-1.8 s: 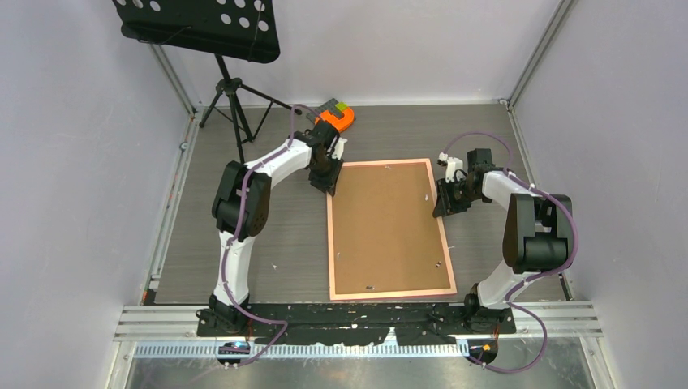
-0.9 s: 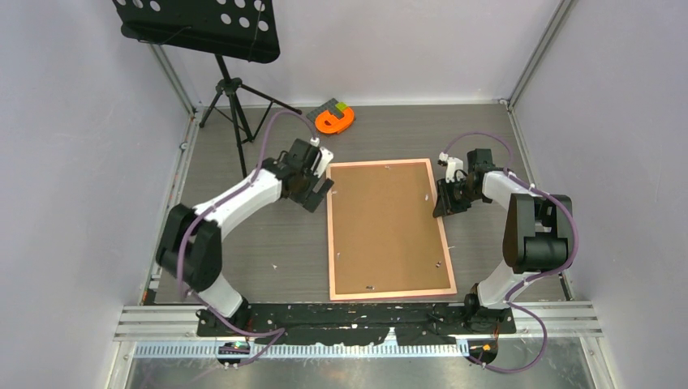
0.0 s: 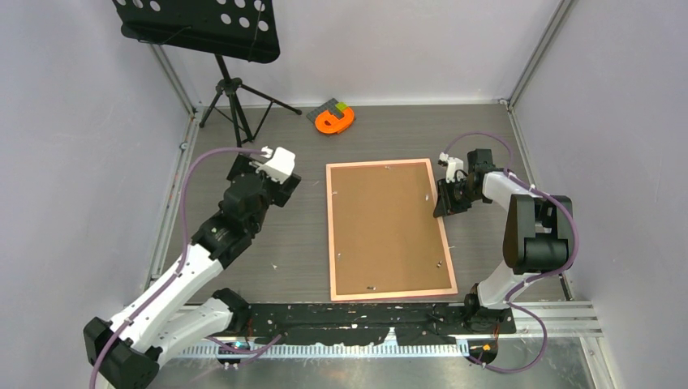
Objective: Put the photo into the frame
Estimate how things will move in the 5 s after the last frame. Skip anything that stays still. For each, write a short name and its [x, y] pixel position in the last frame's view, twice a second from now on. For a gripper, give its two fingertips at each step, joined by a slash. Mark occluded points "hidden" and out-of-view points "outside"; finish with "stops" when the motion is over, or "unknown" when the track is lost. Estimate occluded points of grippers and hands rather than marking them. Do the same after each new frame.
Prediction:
robot's left gripper: [248, 160]/[282, 176] [288, 186]/[313, 208] [313, 221]/[330, 245] [327, 235]/[343, 259] [329, 240]/[343, 261] [329, 239]/[342, 259] [328, 240]/[341, 258] [328, 242]/[338, 255] [329, 243]/[337, 254] [328, 237]/[342, 257] [326, 235]/[341, 253]

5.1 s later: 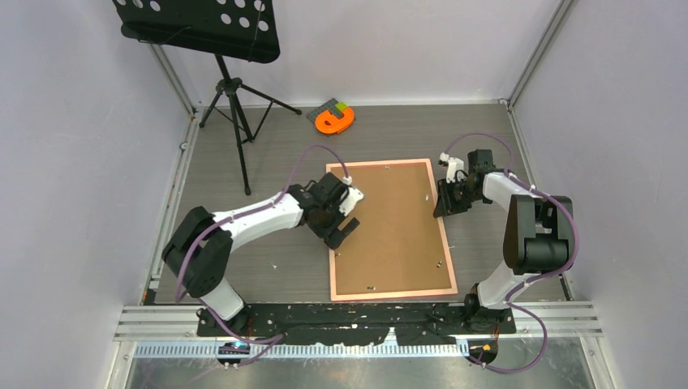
wooden picture frame with brown backing: [387, 230] [387, 230] [387, 231] [385, 233] [384, 233] [379, 231] [373, 230] stops
robot's left gripper: [320, 225]/[338, 244] [310, 197]/[329, 204] [316, 221]/[333, 224] [323, 228]/[334, 230] [328, 231]/[333, 231] [323, 226]/[327, 226] [314, 223]/[317, 223] stops
robot's right gripper: [435, 215]/[440, 214] [435, 215]/[440, 214] [435, 216]/[440, 215] [434, 216]/[439, 216] [433, 217]/[439, 216] [423, 208]/[434, 208] [417, 201]/[431, 200] [409, 195]/[424, 193] [412, 202]/[428, 199] stops

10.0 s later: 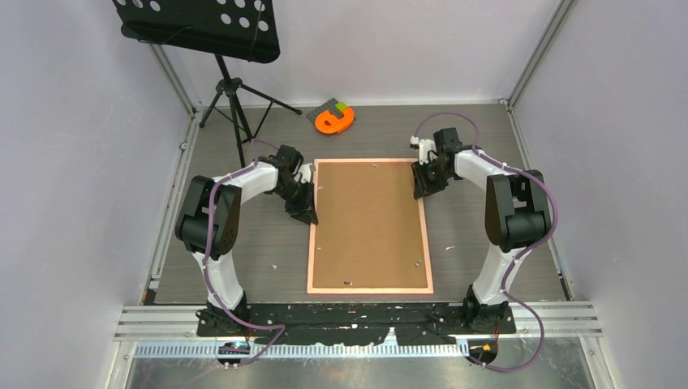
wooden picture frame with brown backing: [368, 228] [369, 227] [369, 227] [369, 227] [369, 226] [369, 220] [369, 207] [369, 201] stops
robot's left gripper: [313, 223]/[316, 222] [313, 222]/[317, 222] [313, 222]/[316, 222] [313, 222]/[316, 221] [314, 222]/[317, 221] [314, 212]/[317, 212] [316, 200]/[319, 199] [307, 196]/[328, 193] [296, 211]/[321, 210] [299, 217]/[322, 217] [307, 213]/[322, 212]
robot's right gripper: [417, 197]/[423, 195] [417, 195]/[422, 193] [413, 194]/[428, 188] [419, 213]/[433, 207] [419, 223]/[425, 221] [417, 212]/[422, 210] [416, 192]/[422, 190] [416, 192]/[434, 184] [422, 224]/[440, 212] [421, 232]/[438, 219] [421, 229]/[438, 218]

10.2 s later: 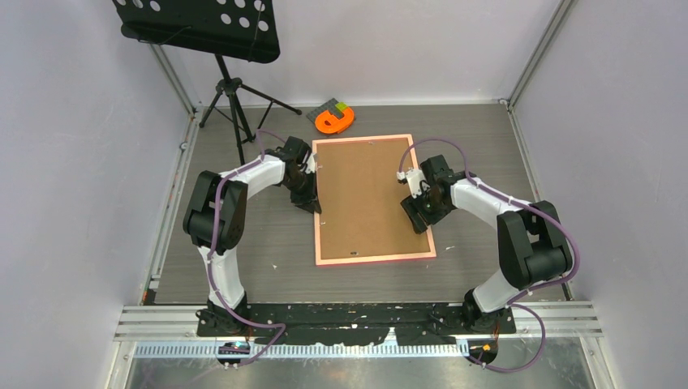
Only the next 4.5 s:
robot's right gripper: [416, 231]/[430, 221] [419, 230]/[430, 221] [423, 229]/[430, 221] [424, 229]/[430, 221] [423, 230]/[431, 219] [420, 211]/[436, 201] [417, 198]/[430, 194] [416, 191]/[426, 188] stops

